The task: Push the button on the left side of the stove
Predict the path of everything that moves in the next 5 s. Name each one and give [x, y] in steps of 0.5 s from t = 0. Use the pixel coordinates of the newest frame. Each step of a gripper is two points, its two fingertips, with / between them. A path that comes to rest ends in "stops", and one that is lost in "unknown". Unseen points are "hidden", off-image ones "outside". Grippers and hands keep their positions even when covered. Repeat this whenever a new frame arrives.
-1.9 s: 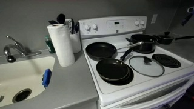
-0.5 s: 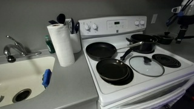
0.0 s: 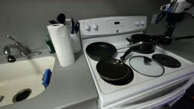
gripper: [166, 35]/[166, 40] [155, 34]/[156, 38] [151, 34]/[153, 38] [141, 33]/[142, 38] [123, 34]/[123, 39] [119, 34]/[119, 39] [109, 35]/[108, 40] [101, 33]/[98, 38] [102, 36]/[98, 40] [95, 34]/[92, 38] [89, 26]/[86, 30]

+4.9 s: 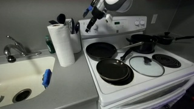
gripper: [89, 27]/[86, 31] [85, 22]/[84, 24] [84, 23]/[84, 23] [83, 22]/[83, 22] [84, 23]/[84, 23] [84, 23]/[84, 23] [85, 22]/[85, 22] [85, 22]/[85, 22] [84, 21]/[84, 21] [80, 17]/[80, 17] [79, 21]/[79, 21]

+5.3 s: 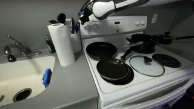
gripper: [82, 24]/[82, 24] [101, 14]/[101, 14] [99, 21]/[99, 21] [92, 26]/[92, 26] [88, 26]/[88, 26] [85, 26]/[85, 26] [83, 24]/[83, 24] [83, 22]/[83, 22] [86, 24]/[86, 24] stops

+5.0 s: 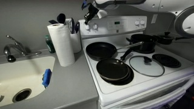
gripper: [86, 23]/[86, 23] [87, 24]/[86, 24] [85, 25]/[85, 25] [84, 24]/[84, 24] [84, 24]/[84, 24] [84, 24]/[84, 24] [84, 18]/[84, 18] [83, 18]/[83, 18] [86, 20]/[86, 20] [89, 18]/[89, 18] [91, 17]/[89, 18]

